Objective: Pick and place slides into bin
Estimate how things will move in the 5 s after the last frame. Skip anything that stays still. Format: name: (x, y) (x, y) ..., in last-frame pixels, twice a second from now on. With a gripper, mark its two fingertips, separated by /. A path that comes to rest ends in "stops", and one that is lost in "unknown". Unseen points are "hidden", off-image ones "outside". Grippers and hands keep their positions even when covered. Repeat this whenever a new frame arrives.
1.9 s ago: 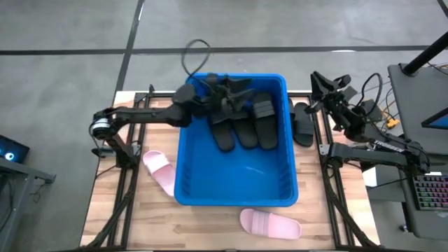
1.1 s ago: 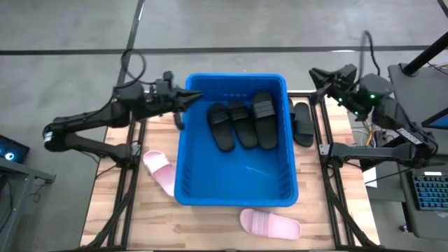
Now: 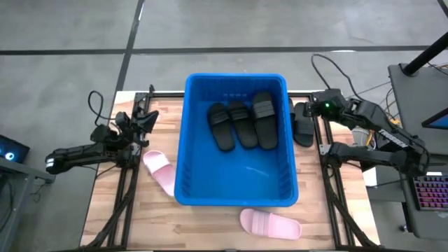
robot's right gripper: (310, 106)/(316, 106) (305, 105)/(308, 106) (304, 115)/(311, 113) (303, 113)/(312, 112) (304, 110)/(313, 110) (304, 101)/(310, 106) (300, 121)/(305, 127) (304, 125)/(310, 132) (303, 126)/(310, 132) (301, 121)/(306, 129) (299, 129)/(305, 136)

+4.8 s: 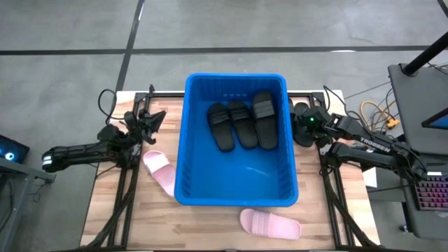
black slide sandal: (303, 125) (303, 123) (305, 120) (305, 118) (305, 116) (305, 116) (305, 116) (305, 113) (307, 97) (301, 80) (278, 86)
robot's right gripper: (298, 124)/(303, 131) (301, 130)/(308, 136) (304, 123)/(310, 129) (304, 121)/(307, 128) (307, 116)/(309, 123) (305, 116)/(307, 122) (306, 116)/(307, 121) (305, 115)/(305, 115) (307, 101)/(307, 101) (309, 79)/(309, 79) (289, 84)/(289, 84)

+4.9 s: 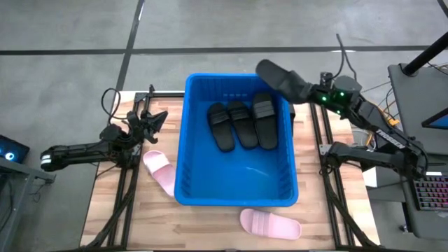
black slide sandal: (282, 81) (263, 107) (247, 132) (238, 146) (226, 153) (219, 155) (214, 154) (215, 156) (217, 158) stops
robot's right gripper: (291, 84)/(291, 84) (272, 98)/(272, 98) (252, 131)/(252, 131) (241, 144)/(241, 144) (229, 155)/(229, 155) (222, 150)/(222, 150) (217, 149)/(217, 149) (215, 152)/(221, 153) (216, 158)/(224, 160) (220, 159)/(228, 158) (224, 146)/(231, 142)

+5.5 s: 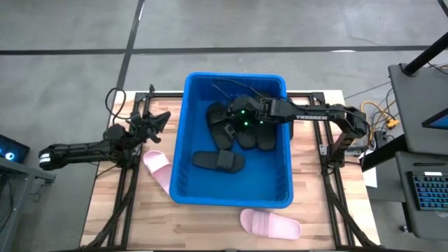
robot's left gripper: (172, 113)/(172, 114) (167, 110)/(167, 110) (164, 107)/(164, 107) (164, 106)/(164, 106) (164, 106)/(164, 106) (168, 108)/(168, 108) stops
robot's right gripper: (222, 131)/(228, 127) (226, 98)/(227, 97) (280, 60)/(280, 60) (292, 78)/(299, 77) (296, 83)/(303, 88) (296, 98)/(299, 106) (293, 105)/(294, 113) (286, 105)/(287, 113) (285, 106)/(287, 114) (284, 105)/(286, 111) (285, 104)/(285, 104)

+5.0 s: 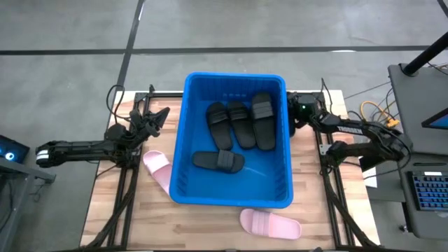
black slide sandal: (288, 115) (298, 93) (289, 90) (277, 87) (243, 120) (227, 143) (222, 153) (219, 159) stops
robot's left gripper: (171, 109)/(171, 109) (171, 109)/(171, 109) (171, 109)/(171, 109) (174, 110)/(174, 110) (178, 112)/(178, 112) (176, 111)/(176, 111) (166, 106)/(166, 107) (156, 103)/(156, 104) stops
robot's right gripper: (285, 104)/(285, 104) (300, 85)/(300, 85) (302, 71)/(302, 71) (276, 79)/(276, 79) (238, 112)/(238, 112) (219, 138)/(219, 138) (212, 150)/(212, 150) (210, 153)/(210, 153) (210, 153)/(212, 154) (210, 153)/(216, 154) (214, 152)/(221, 151)

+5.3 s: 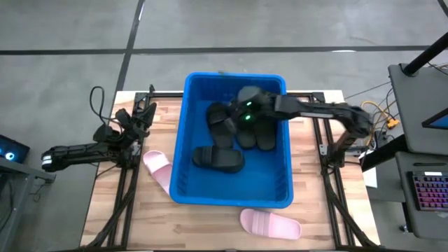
robot's left gripper: (158, 104)/(158, 104) (158, 107)/(158, 108) (154, 106)/(154, 106) (146, 107)/(146, 107) (173, 102)/(172, 113) (182, 117)/(184, 126) (164, 139)/(168, 146) (152, 144)/(157, 152) (149, 162)/(155, 170) (150, 166)/(156, 174) (151, 167)/(157, 174)
robot's right gripper: (217, 133)/(222, 131) (252, 86)/(257, 79) (261, 81)/(266, 73) (260, 78)/(266, 71) (261, 74)/(267, 67) (261, 74)/(267, 67) (262, 71)/(269, 64) stops

